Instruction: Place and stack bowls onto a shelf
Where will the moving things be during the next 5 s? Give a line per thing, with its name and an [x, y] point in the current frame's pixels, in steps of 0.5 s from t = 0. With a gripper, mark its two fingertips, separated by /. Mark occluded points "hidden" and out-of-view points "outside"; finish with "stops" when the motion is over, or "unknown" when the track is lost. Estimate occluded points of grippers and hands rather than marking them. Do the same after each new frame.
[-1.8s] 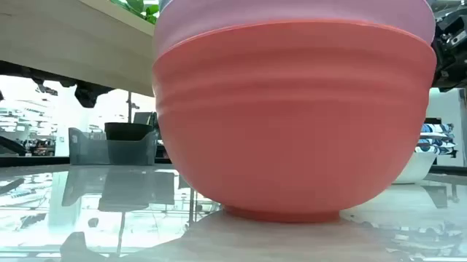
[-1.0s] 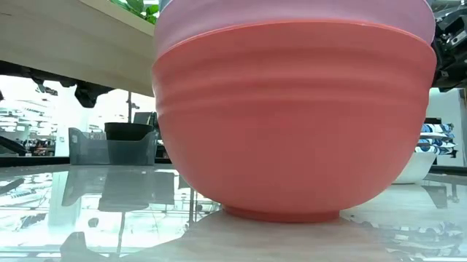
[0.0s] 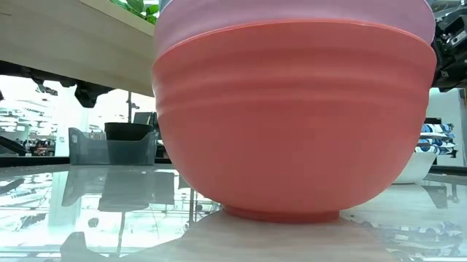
black robot gripper: outside outside outside outside outside [427, 108]/[443, 113] [429, 114]/[446, 119] [426, 128]/[441, 131] [423, 133]/[435, 134] [417, 125]/[425, 124] outside

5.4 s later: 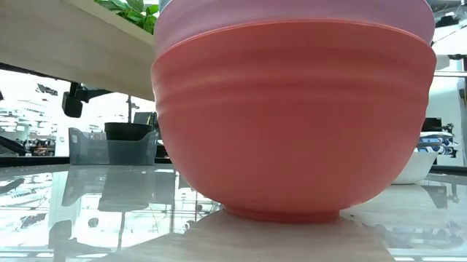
black robot gripper: outside outside outside outside outside outside outside outside [405, 107]/[419, 110] [397, 119]/[409, 122] [387, 131]/[398, 133]

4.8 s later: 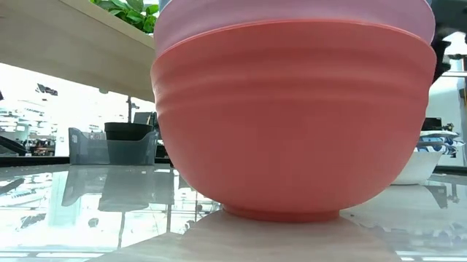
white bowl with blue patterned rim 2: [406, 150] [402, 151] [403, 142] [393, 92] hidden hidden hidden [427, 104] [423, 118] stops
white bowl with blue patterned rim 3: [406, 157] [402, 157] [403, 149] [390, 101] hidden hidden hidden [421, 114] [418, 127] stops
white bowl with blue patterned rim 4: [406, 165] [402, 164] [402, 161] [401, 165] [396, 165] [401, 165] [406, 165] stops
black robot gripper: [390, 129]/[402, 131] [383, 135]/[391, 137] [381, 125]/[388, 127] [372, 74]/[379, 76] outside outside outside [389, 66]/[408, 65] [393, 65]/[414, 65] [428, 91]/[449, 87] [430, 96]/[445, 99]

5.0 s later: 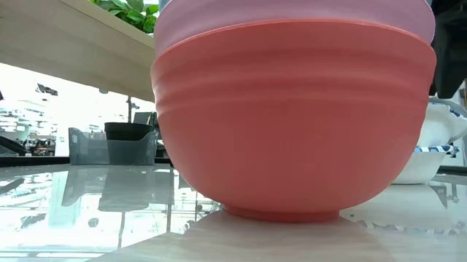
white bowl with blue patterned rim 2: [422, 121] [413, 124] [407, 121] [409, 119] [405, 127] [404, 129] [404, 129] [404, 129] [403, 129] [394, 132] hidden
white bowl with blue patterned rim 3: [417, 130] [409, 132] [404, 133] [406, 133] [404, 137] [404, 138] [404, 138] [404, 138] [403, 138] [394, 140] [386, 140]
white bowl with blue patterned rim 4: [407, 164] [400, 164] [397, 164] [401, 164] [401, 163] [401, 163] [401, 163] [401, 163] [401, 163] [393, 162] [380, 162]
black robot gripper: [430, 96]/[445, 99] [417, 103]/[430, 104] [409, 102]/[420, 103] [409, 92]/[420, 94] outside outside [405, 82]/[419, 85] [386, 98]/[402, 101] [370, 114]/[386, 116] [360, 120]/[371, 122] outside

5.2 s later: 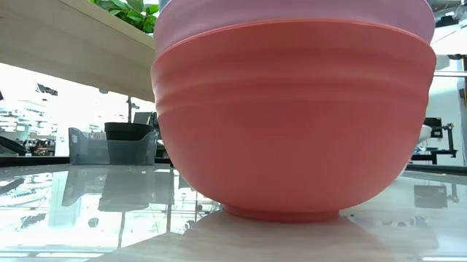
white bowl with blue patterned rim 2: hidden hidden hidden [175, 6] [176, 9] [179, 28] hidden hidden hidden hidden hidden
black robot gripper: outside outside outside outside outside outside outside outside outside [401, 99]/[417, 102] [393, 123]/[406, 126]

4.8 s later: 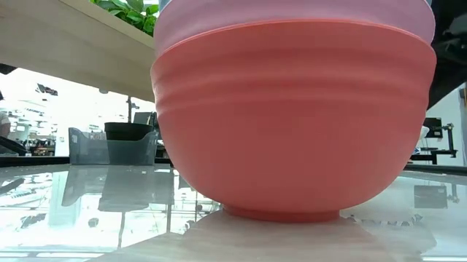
white bowl with blue patterned rim 3: [380, 141] hidden hidden hidden hidden [188, 17] [179, 25] [183, 32] stops
black robot gripper: [401, 118]/[416, 122] [381, 132]/[390, 134] outside outside outside outside outside outside outside outside outside

